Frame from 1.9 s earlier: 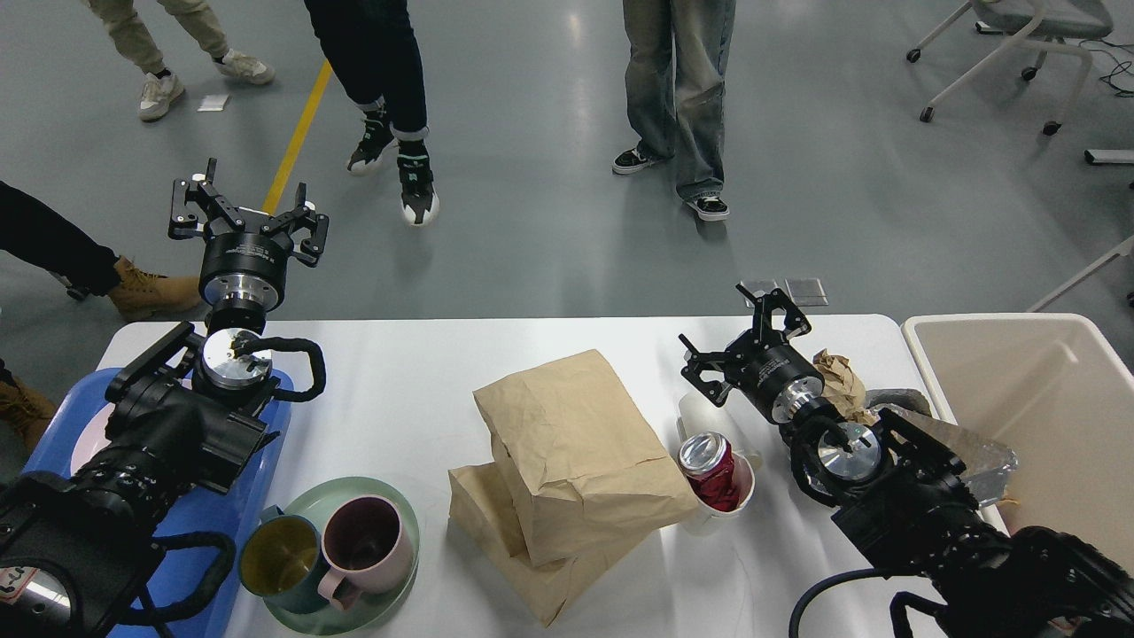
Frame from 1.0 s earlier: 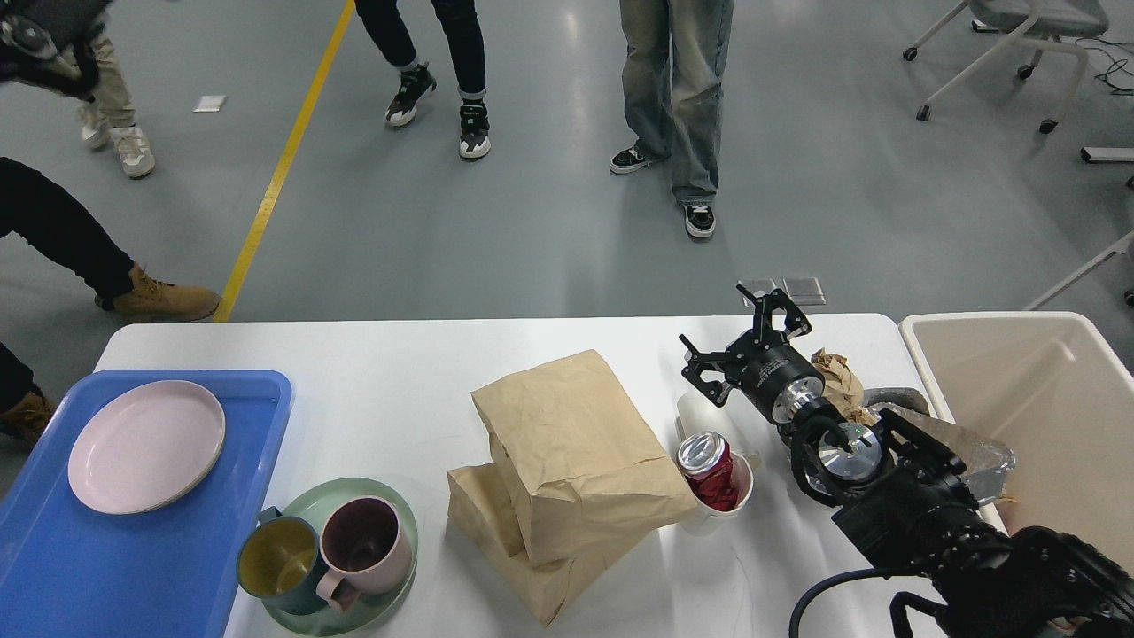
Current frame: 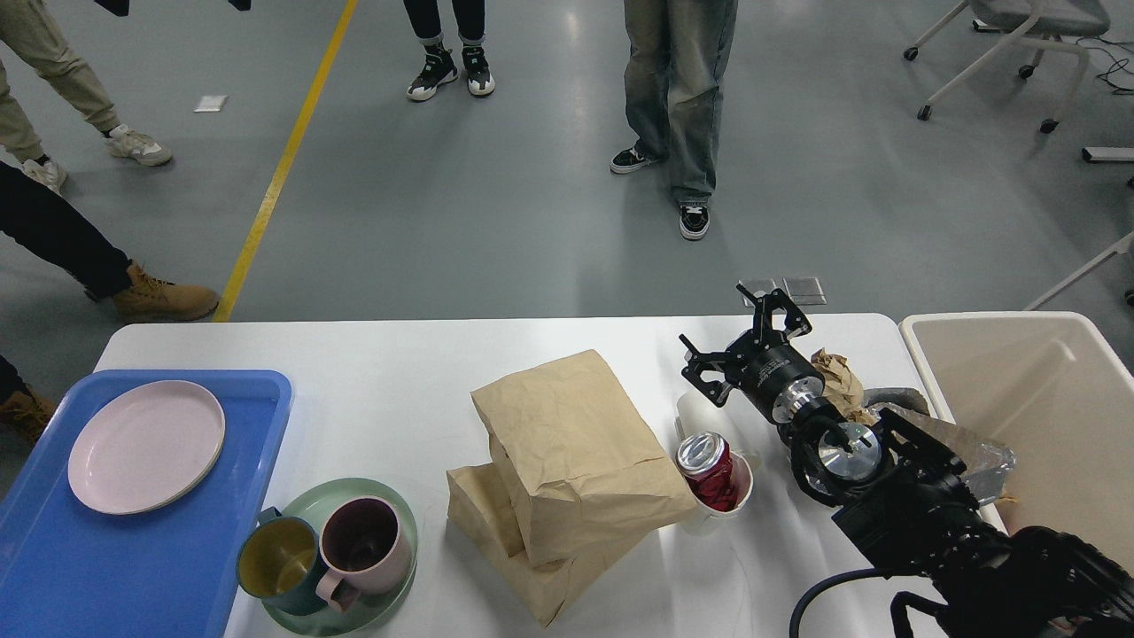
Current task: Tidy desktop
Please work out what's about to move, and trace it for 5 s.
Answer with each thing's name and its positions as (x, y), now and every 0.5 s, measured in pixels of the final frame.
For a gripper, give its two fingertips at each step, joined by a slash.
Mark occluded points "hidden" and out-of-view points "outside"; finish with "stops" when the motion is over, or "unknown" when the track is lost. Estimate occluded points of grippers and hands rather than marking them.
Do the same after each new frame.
robot's left gripper: (271, 46)/(162, 47) (220, 251)/(107, 246) (99, 480)/outside (136, 509)/(38, 500) (193, 514)/(106, 498) (211, 526)/(125, 523) (255, 529)/(175, 531) (262, 540)/(182, 544) (295, 541)/(219, 546) (303, 552)/(229, 556) (280, 566)/(260, 567)

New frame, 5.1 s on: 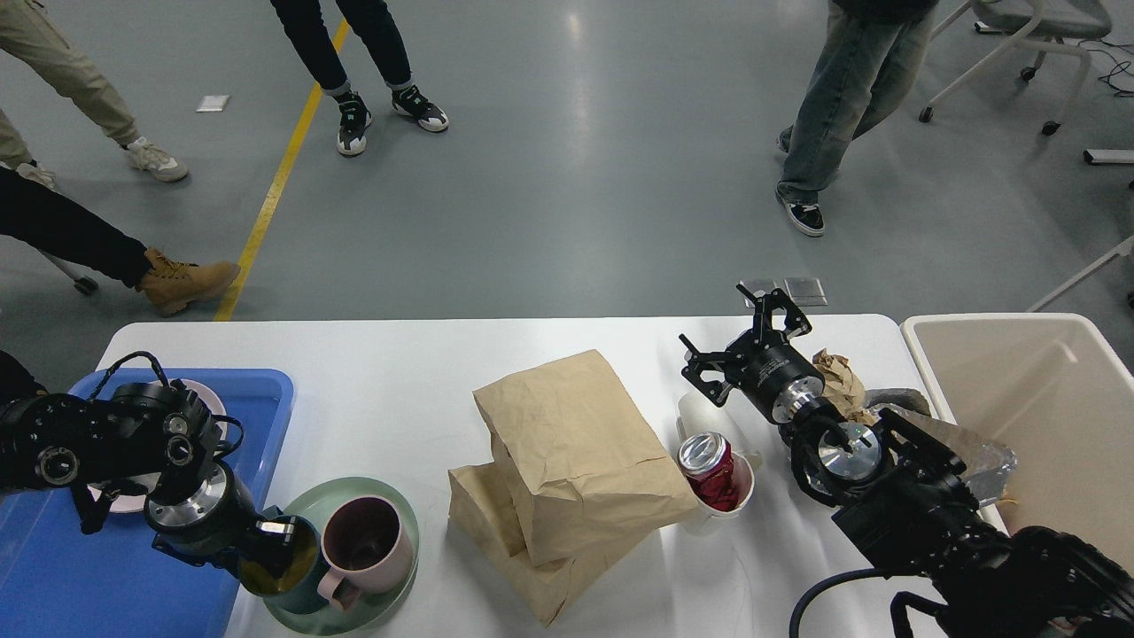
teal mug with yellow interior: (285, 562) (284, 564) (296, 560) (261, 527) (107, 354) hidden hidden (0, 555) (14, 574) (21, 578) (21, 587)
robot's left gripper: (274, 565)/(257, 565) (255, 569)/(255, 569) (268, 566)/(268, 566) (229, 529)/(229, 529) (57, 355)/(57, 355) outside outside outside outside outside outside

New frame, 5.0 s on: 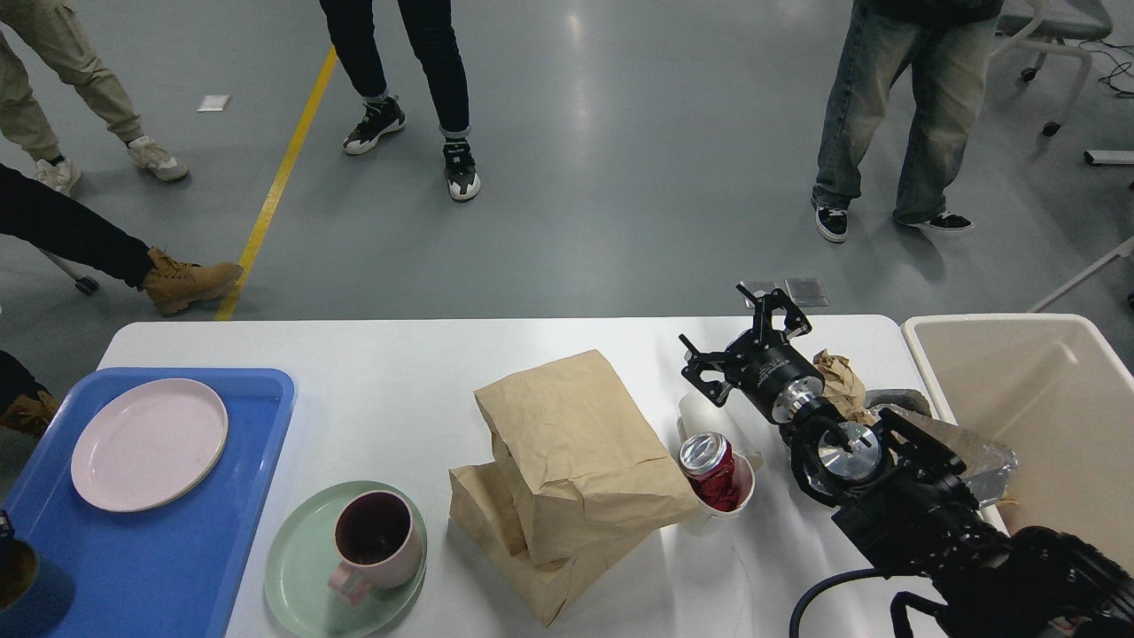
robot's left gripper: outside outside outside (92, 102)/outside (233, 192)/(127, 199) (268, 302)/(174, 302) (291, 479)/(217, 457) (334, 501)/(265, 484) (365, 516)/(298, 505) (372, 527)/(307, 519) (355, 542)/(347, 541)

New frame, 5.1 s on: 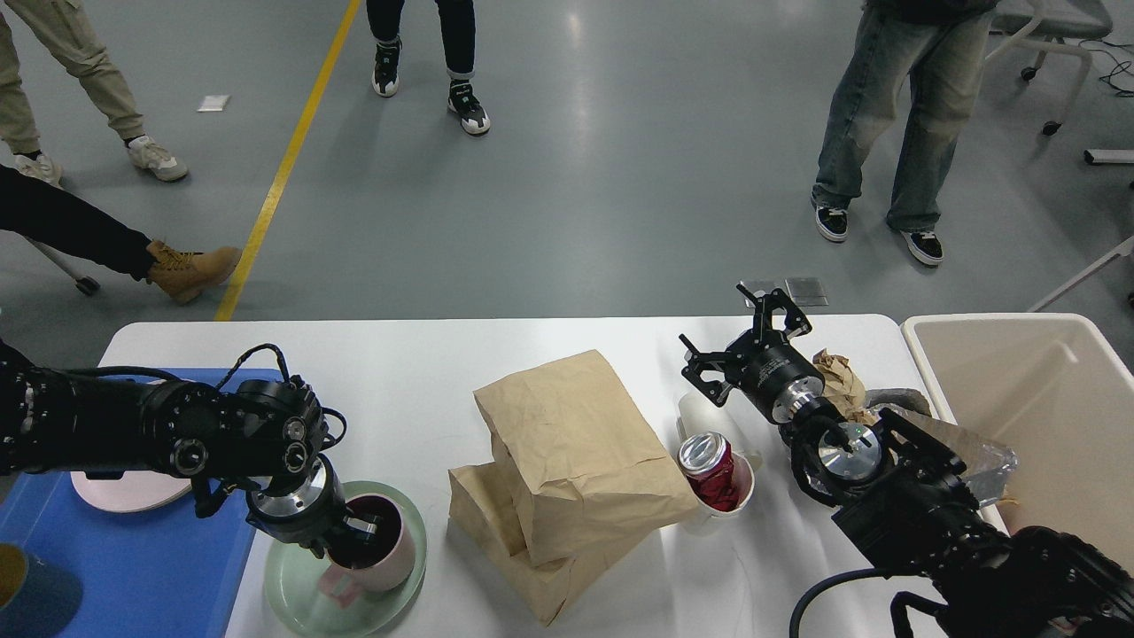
pink mug: (369, 546) (351, 548) (302, 462) (210, 277) (72, 271) (33, 488) (56, 557) (120, 570) (141, 581) stops
robot's left gripper: (340, 547)/(340, 547) (336, 552)/(336, 552) (286, 495)/(286, 495) (195, 254)/(195, 254) (39, 250)/(39, 250) outside (11, 568)/(11, 568) (80, 573)/(80, 573) (115, 592)/(111, 593) (122, 584)/(46, 606) (87, 467)/outside

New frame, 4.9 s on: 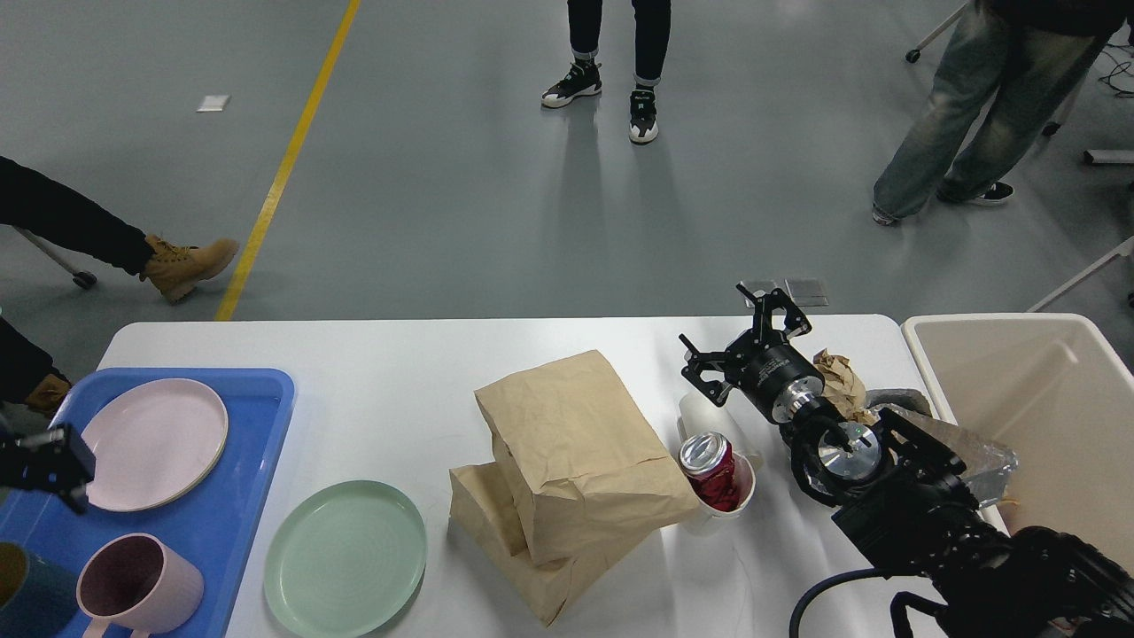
robot's left gripper: (83, 508)/outside (126, 270)/(39, 291) (254, 113)/(167, 129) (294, 103)/(191, 114) (361, 297)/(281, 313) (363, 444)/(291, 432) (337, 497)/(265, 492) (325, 487)/(254, 488) (338, 506)/(269, 506) (339, 515)/(270, 515) (335, 521)/(266, 521)

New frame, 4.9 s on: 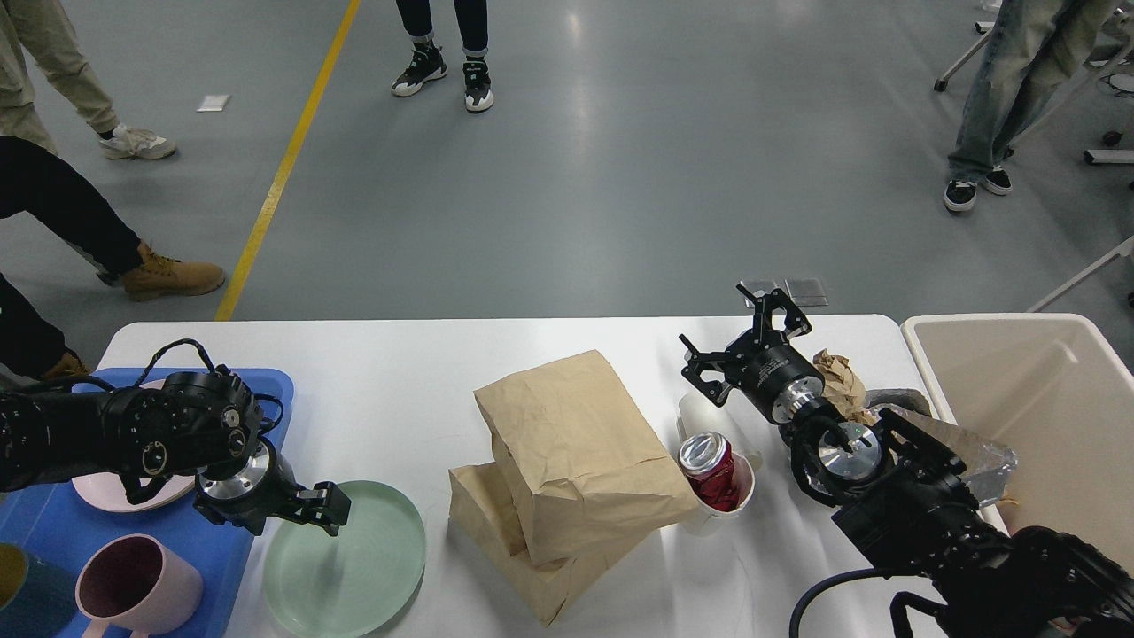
green plate: (346, 558) (346, 558) (346, 558) (346, 558) (344, 558) (347, 555) (366, 542) stops
robot's left gripper: (335, 521)/(267, 520) (335, 525)/(266, 525) (327, 532)/(274, 533) (291, 540)/(272, 540) (276, 550)/(276, 550) (269, 558)/(269, 558) (290, 534)/(290, 534) (263, 488)/(263, 488) (287, 457)/(223, 461) (240, 235)/(145, 236) (265, 108)/(155, 105)

